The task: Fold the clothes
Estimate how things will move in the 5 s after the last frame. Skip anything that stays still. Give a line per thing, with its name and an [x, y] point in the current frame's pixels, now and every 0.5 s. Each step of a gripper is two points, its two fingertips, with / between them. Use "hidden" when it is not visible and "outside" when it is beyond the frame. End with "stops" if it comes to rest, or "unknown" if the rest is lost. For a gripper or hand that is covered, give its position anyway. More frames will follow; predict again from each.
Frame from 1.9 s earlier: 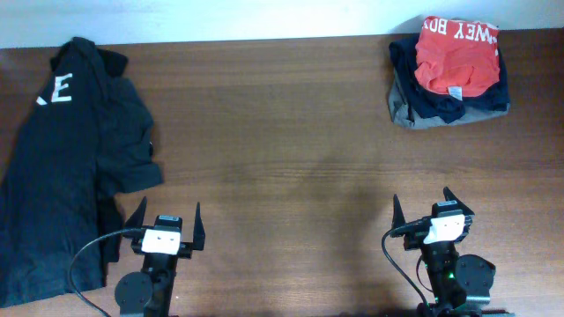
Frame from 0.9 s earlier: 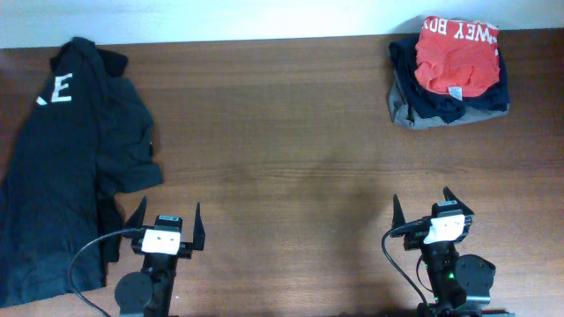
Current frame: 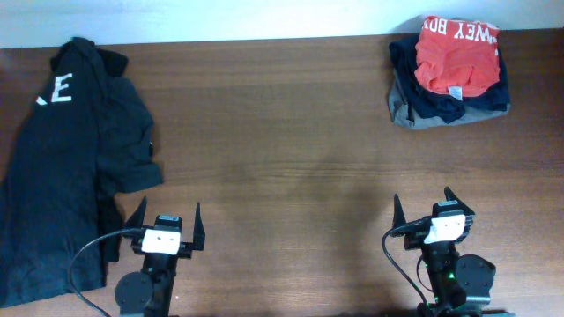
dark green T-shirt: [70, 172] [70, 172] [70, 172] [70, 172] [70, 172] [70, 172] [70, 172] [67, 169] [63, 166] [75, 154] [189, 119]
black garment: [84, 194] [84, 194] [84, 194] [84, 194] [84, 194] [84, 194] [84, 194] [82, 192] [80, 190] [84, 176] [163, 158]
robot's left gripper: [144, 198]/[193, 202] [141, 196]/[192, 199] [136, 189]/[189, 194] [123, 136]/[179, 145] [142, 82]/[190, 89] [81, 95]/[123, 89] [72, 152]/[97, 142] [90, 154]/[94, 152] [77, 136]/[77, 136] [87, 85]/[88, 84] [200, 53]/[201, 53]
robot's right gripper: [398, 195]/[446, 189] [404, 187]/[455, 180] [404, 185]/[457, 175] [410, 141]/[466, 124] [389, 105]/[429, 98] [366, 108]/[396, 107] stops

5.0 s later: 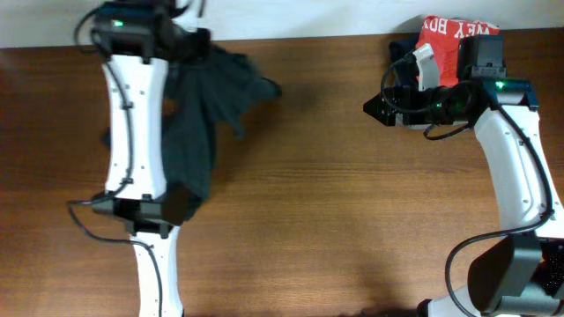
dark green T-shirt: [189, 119] [159, 123] [122, 131] [94, 141] [94, 141] [94, 140] [96, 140] [94, 136] [90, 126] [128, 96] [212, 101]
black garment: [163, 158] [152, 161] [135, 158] [119, 151] [119, 151] [119, 151] [119, 151] [119, 151] [118, 146] [115, 141] [112, 139]
robot's left gripper: [200, 53]/[201, 53] [154, 58]/[154, 58] [49, 76]/[50, 76] [27, 83]/[63, 72] [67, 121]/[95, 111] [46, 109]/[78, 99] [55, 120]/[83, 114] [66, 117]/[68, 117] [31, 63]/[31, 63] outside outside

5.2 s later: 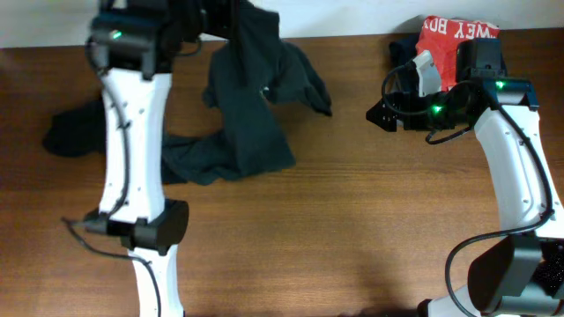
dark green T-shirt: [251, 116] [250, 122] [250, 127] stops
black garment: [111, 138] [111, 138] [111, 138] [111, 138] [111, 138] [105, 137] [86, 138] stops
robot's left gripper: [241, 2]/[241, 2] [260, 37]/[260, 37] [231, 58]/[270, 62] [159, 92]/[195, 87] [132, 124]/[164, 116] [111, 136]/[143, 125] [81, 138]/[115, 123] [70, 110]/[108, 93] [200, 73]/[238, 73] [268, 108]/[305, 118] [272, 134]/[297, 141]
robot's right gripper: [369, 116]/[399, 116] [369, 116]/[399, 116] [369, 116]/[399, 116] [369, 116]/[399, 116] [369, 115]/[400, 116] [369, 115]/[400, 115] [370, 112]/[400, 112] [370, 109]/[401, 108] [379, 95]/[413, 99] [439, 93]/[474, 116] [450, 100]/[484, 125]

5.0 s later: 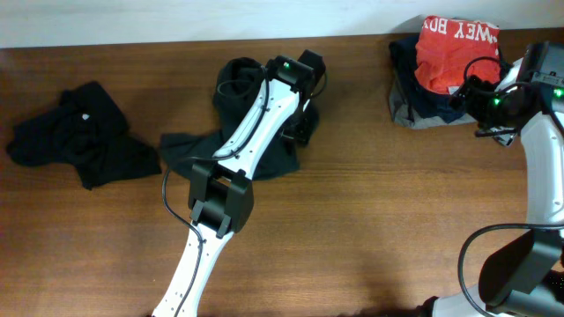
dark green T-shirt: [249, 130] [247, 128] [240, 120] [243, 133] [236, 132] [217, 131] [195, 132] [176, 132] [178, 132] [179, 132] [204, 122]
robot's left gripper: [272, 133]/[298, 141] [275, 147]/[275, 147] [226, 81]/[226, 81] [180, 47]/[180, 47] [157, 43]/[157, 43] [74, 49]/[74, 49] [91, 48]/[91, 48] [102, 48]/[102, 48] [107, 53]/[107, 53] [107, 53]/[107, 53] [100, 47]/[100, 47]
robot's right gripper: [450, 99]/[484, 124] [449, 101]/[483, 126] [437, 99]/[470, 120] [361, 101]/[395, 99] [312, 124]/[342, 118] [278, 134]/[306, 124] [228, 119]/[253, 110] [206, 127]/[227, 119] [198, 118]/[203, 116] [231, 116]/[231, 116] [318, 53]/[318, 53]

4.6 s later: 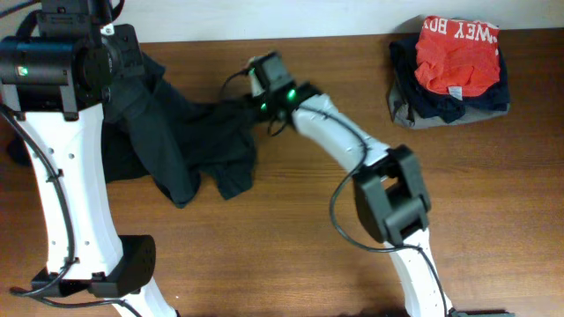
dark green T-shirt: [179, 132] [213, 119] [232, 112] [246, 108] [255, 112] [262, 124] [269, 135] [272, 139] stops
robot's left gripper: [107, 53]/[107, 53] [93, 43]/[93, 43] [57, 32]/[57, 32] [43, 26]/[43, 26] outside [27, 53]/[27, 53] [132, 25]/[132, 25] [163, 39]/[163, 39] [143, 21]/[171, 16] [132, 43]/[178, 40] [150, 81]/[196, 79]
robot's right gripper: [250, 107]/[250, 107] [347, 47]/[347, 47] [406, 42]/[406, 42] [501, 42]/[502, 42] [561, 114]/[562, 114] [557, 96]/[557, 96] [455, 36]/[455, 36] [390, 23]/[390, 23] [365, 18]/[380, 18] [369, 38]/[407, 44] [367, 59]/[411, 63]

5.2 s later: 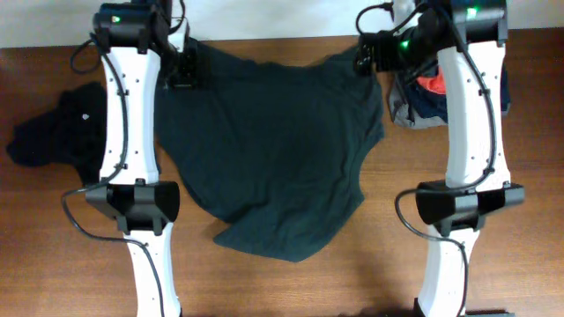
dark green T-shirt: [271, 144] [271, 144] [271, 144] [271, 144] [272, 143] [276, 142] [296, 145] [299, 146] [298, 147] [295, 150] [292, 153]
robot's left gripper: [161, 84]/[207, 82] [125, 112]/[180, 109] [140, 142]/[187, 135] [142, 140]/[188, 132] [142, 140]/[188, 132] [142, 140]/[188, 132] [142, 141]/[188, 134] [160, 158]/[192, 153] [178, 152]/[197, 149] [189, 154]/[194, 153] [179, 144]/[179, 144]
robot's right gripper: [355, 67]/[399, 69] [380, 128]/[426, 128] [360, 186]/[379, 188] [349, 196]/[366, 199] [355, 199]/[369, 201] [364, 198]/[364, 199] [402, 191]/[404, 192] [398, 143]/[429, 153] [386, 146]/[418, 153] stops

